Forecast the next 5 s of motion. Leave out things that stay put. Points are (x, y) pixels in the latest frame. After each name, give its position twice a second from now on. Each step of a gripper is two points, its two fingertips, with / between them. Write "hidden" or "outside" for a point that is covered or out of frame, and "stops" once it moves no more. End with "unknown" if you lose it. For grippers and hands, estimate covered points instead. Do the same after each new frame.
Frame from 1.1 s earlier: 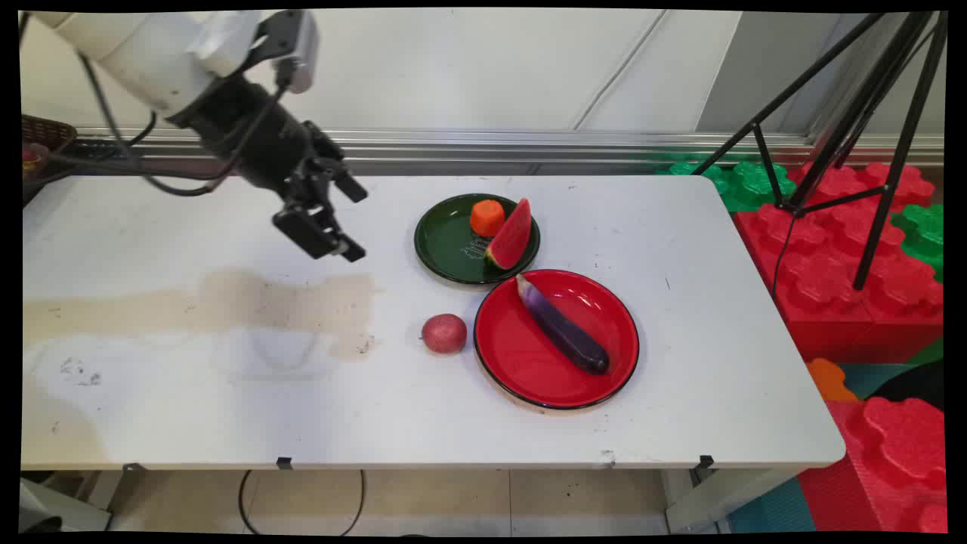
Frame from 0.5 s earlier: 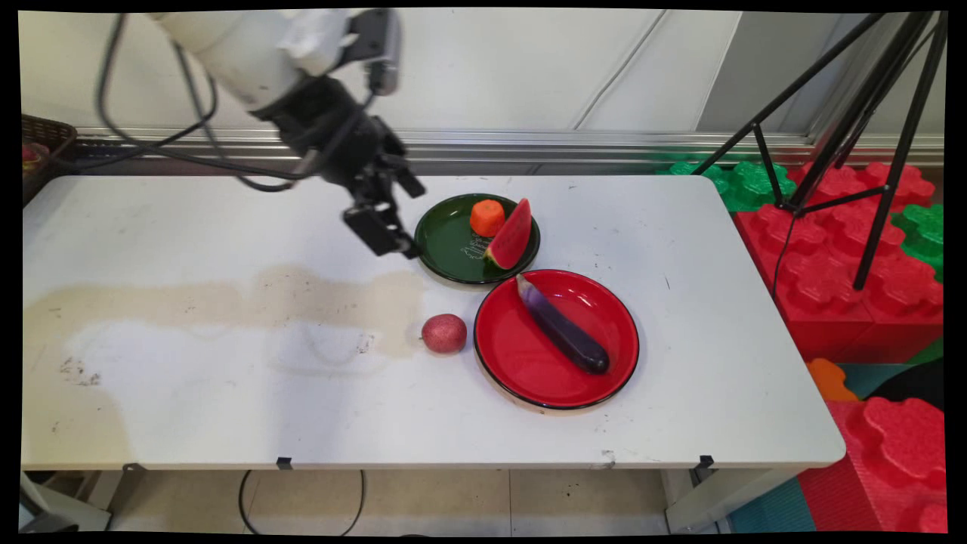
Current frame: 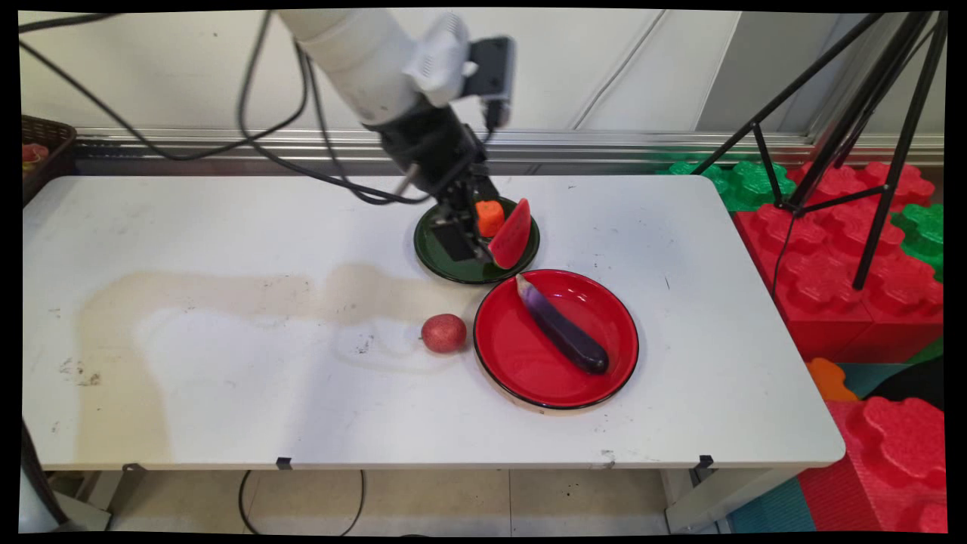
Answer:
purple eggplant: (564, 328) (564, 328) (564, 328) (564, 328) (564, 328) (563, 335) (561, 336) (555, 309) (544, 264) (481, 238) (393, 233)
black two-finger gripper: (486, 258)/(499, 201) (519, 276)/(537, 217) (533, 294)/(561, 239) (532, 313)/(567, 263) (533, 332)/(567, 287) (540, 340)/(563, 310) (545, 336)/(557, 319) (537, 308)/(549, 291) (523, 266)/(533, 248) (461, 240)/(472, 222) (376, 236)/(390, 218)

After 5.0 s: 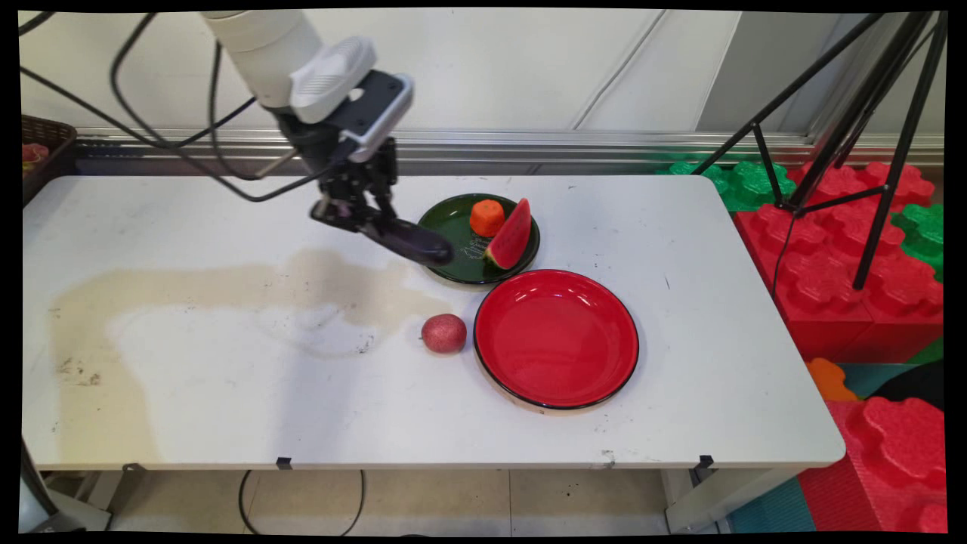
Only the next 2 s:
purple eggplant: (393, 233) (370, 232) (348, 231) (340, 238) (343, 248)
black two-finger gripper: (376, 236)/(390, 218) (354, 235)/(367, 218) (331, 234)/(345, 219) (322, 239)/(339, 223) (322, 246)/(345, 230)

